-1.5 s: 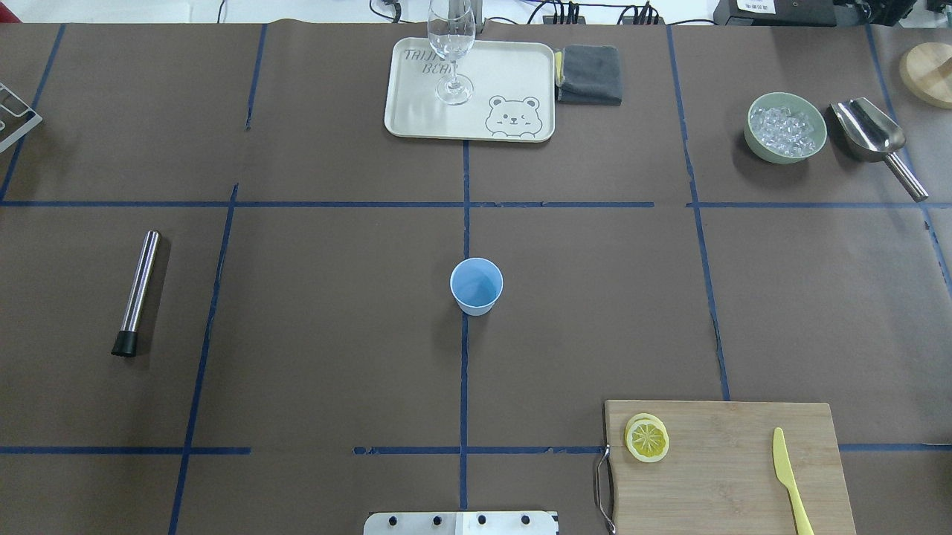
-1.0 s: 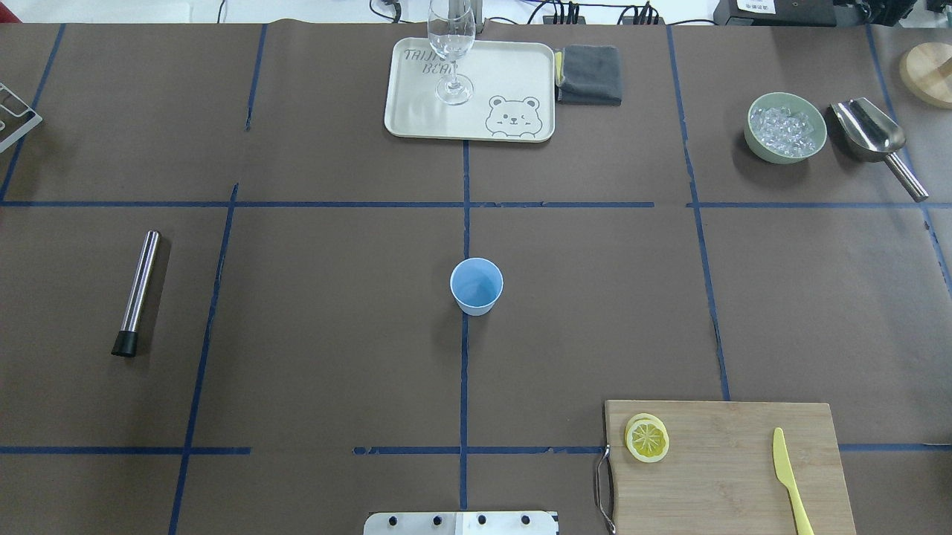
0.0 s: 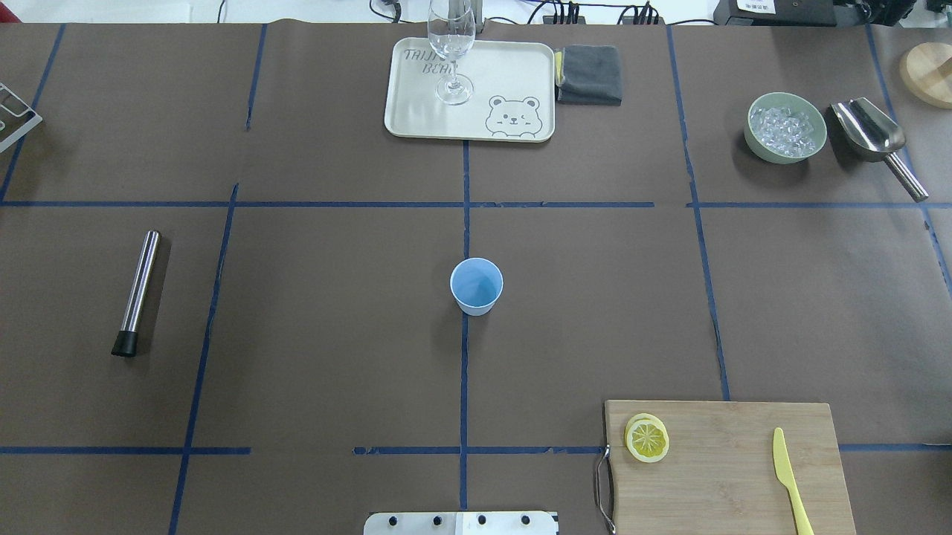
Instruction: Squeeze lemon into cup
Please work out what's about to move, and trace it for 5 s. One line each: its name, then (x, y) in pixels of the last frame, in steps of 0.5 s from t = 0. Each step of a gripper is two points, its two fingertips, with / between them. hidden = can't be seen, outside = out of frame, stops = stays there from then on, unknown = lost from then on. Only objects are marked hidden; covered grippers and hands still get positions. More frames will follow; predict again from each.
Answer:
robot's right gripper: (942, 175)/outside (807, 198)/(869, 204) (701, 277)/(762, 285) (637, 370)/(698, 375) (622, 413)/(682, 415) (617, 429)/(675, 430) (618, 433)/(675, 433) (618, 438)/(676, 437) (619, 439)/(676, 438) (622, 438)/(672, 437) (626, 435)/(667, 434)

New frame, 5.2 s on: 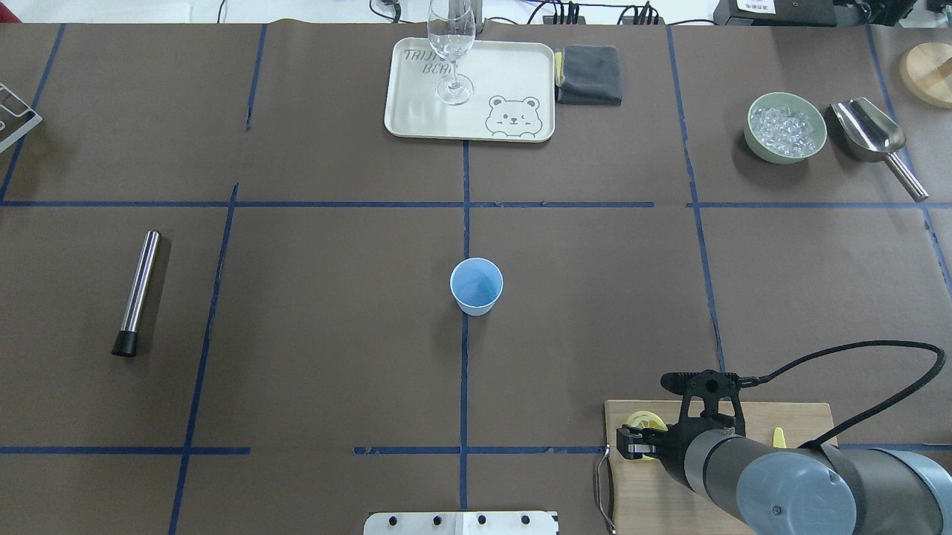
lemon slice: (646, 434) (646, 433) (644, 429) (643, 418) (643, 408) (643, 387) (644, 364) (608, 329) (507, 283) (481, 273) (478, 283)
robot's right gripper: (627, 432)/(665, 432) (626, 431)/(665, 430) (625, 426)/(663, 425) (630, 415)/(657, 415) (629, 404)/(657, 405) (626, 394)/(655, 395) (629, 355)/(659, 360) (566, 298)/(599, 304) (486, 268)/(520, 274) (460, 259)/(495, 265) (458, 264)/(499, 272)

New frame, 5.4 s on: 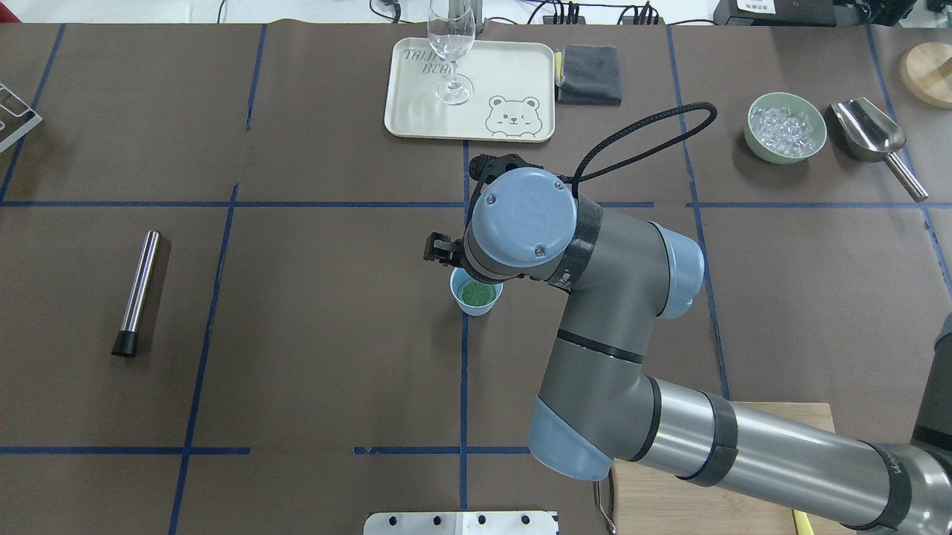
robot's left gripper: outside outside (23, 190)/(84, 192) (81, 225)/(139, 231) (96, 248)/(151, 256) (104, 251)/(158, 259) (110, 255)/(164, 261) (109, 258)/(163, 264) (114, 259)/(162, 264) (130, 261)/(156, 264) (132, 261)/(157, 263)
robot's right gripper: (450, 262)/(509, 272) (509, 246)/(571, 255) (585, 221)/(646, 223) (634, 202)/(696, 203) (643, 200)/(706, 201) (642, 198)/(705, 199) (642, 195)/(705, 196) (643, 194)/(706, 195) (643, 192)/(707, 194) stops

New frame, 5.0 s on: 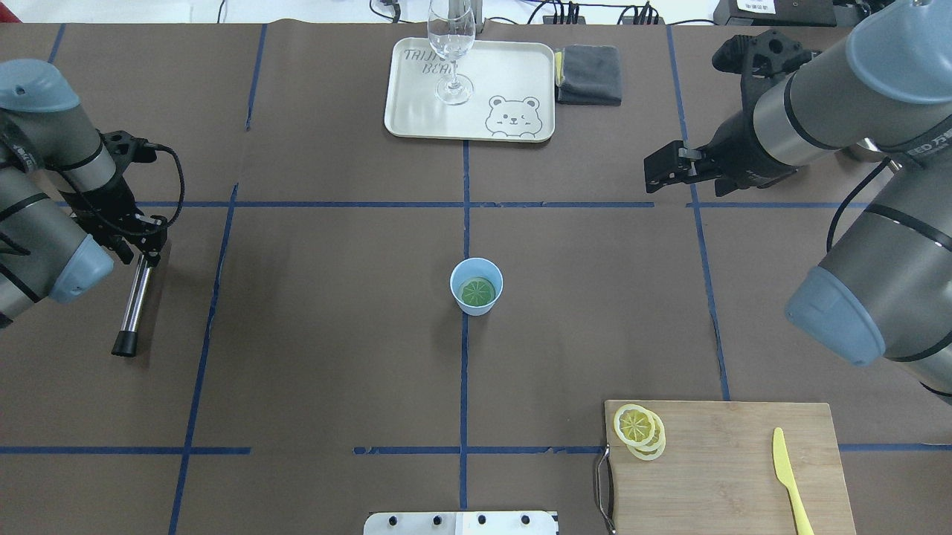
steel muddler with black tip: (137, 294) (131, 279) (125, 264) (128, 213) (141, 129) (174, 68) (266, 60) (346, 91) (395, 129) (445, 167) (467, 189)
robot's left gripper: (131, 261)/(156, 263) (134, 261)/(155, 263) (137, 251)/(153, 253) (106, 173)/(124, 176) (108, 72)/(130, 77) (161, 8)/(183, 13) outside (324, 42)/(347, 45) (382, 112)/(405, 113) (441, 144)/(465, 149) (459, 160)/(481, 166)
robot's right gripper: (649, 188)/(712, 191) (650, 186)/(714, 189) (653, 181)/(717, 185) (659, 179)/(723, 184) (668, 183)/(732, 189) (711, 181)/(775, 186) (812, 174)/(875, 172) (903, 172)/outside outside outside outside

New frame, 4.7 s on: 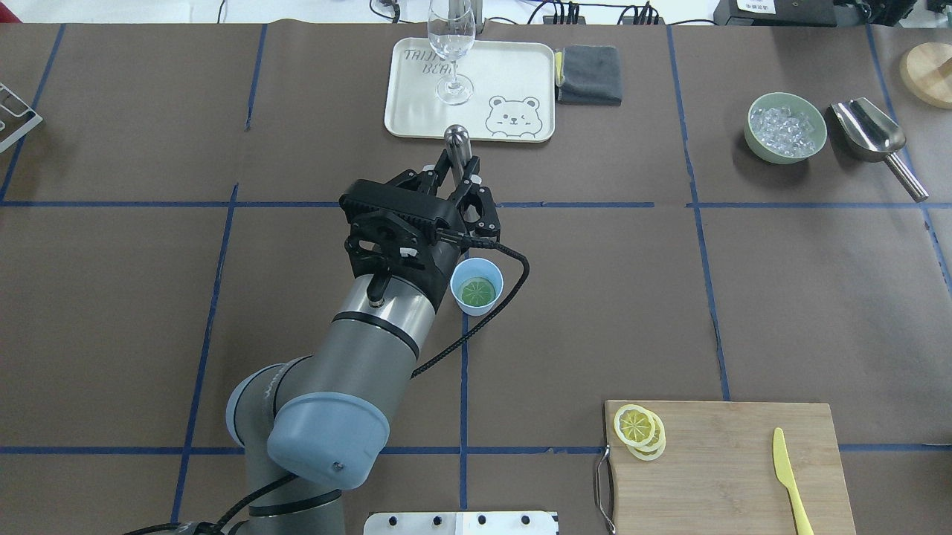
steel muddler with black tip: (463, 181) (469, 193) (476, 217) (475, 239) (474, 250) (474, 256) (474, 260) (475, 261) (476, 254) (458, 238) (439, 222)
robot's left gripper: (452, 152)/(475, 158) (461, 165)/(484, 171) (469, 197)/(491, 203) (467, 219)/(488, 226) (464, 225)/(484, 232) (467, 232)/(487, 239) (466, 236)/(486, 242) (465, 238)/(484, 244) (467, 229)/(487, 236) (474, 205)/(495, 214) (449, 188)/(470, 199)

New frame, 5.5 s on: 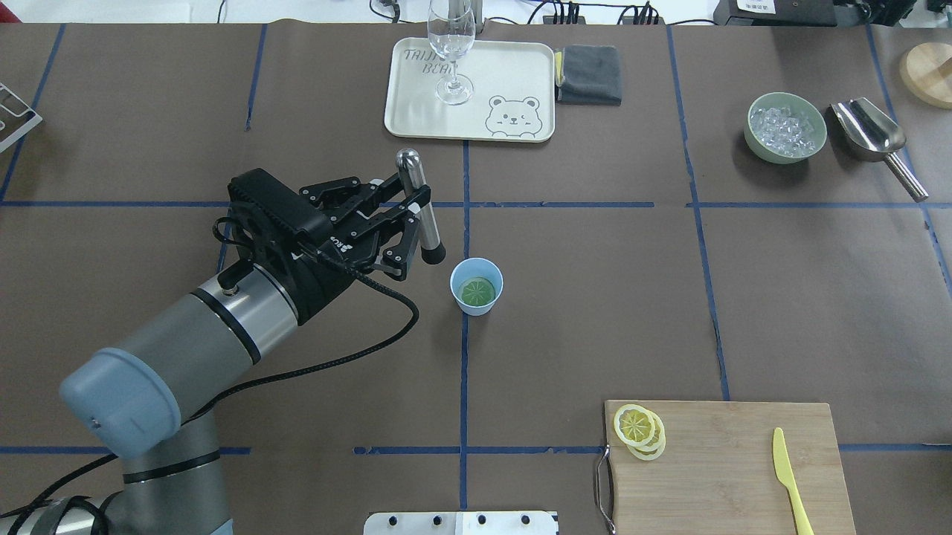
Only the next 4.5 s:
steel muddler with black tip: (421, 207) (365, 200) (334, 206) (298, 253) (262, 300) (218, 338) (163, 328) (128, 297) stops
robot's left gripper: (410, 175)/(429, 187) (358, 168)/(377, 180) (320, 172)/(340, 182) (300, 220)/(320, 227) (264, 264)/(283, 270) (226, 300)/(245, 306) (181, 294)/(199, 301) (106, 238)/(127, 241) (95, 245)/(115, 245) (135, 263)/(153, 265)

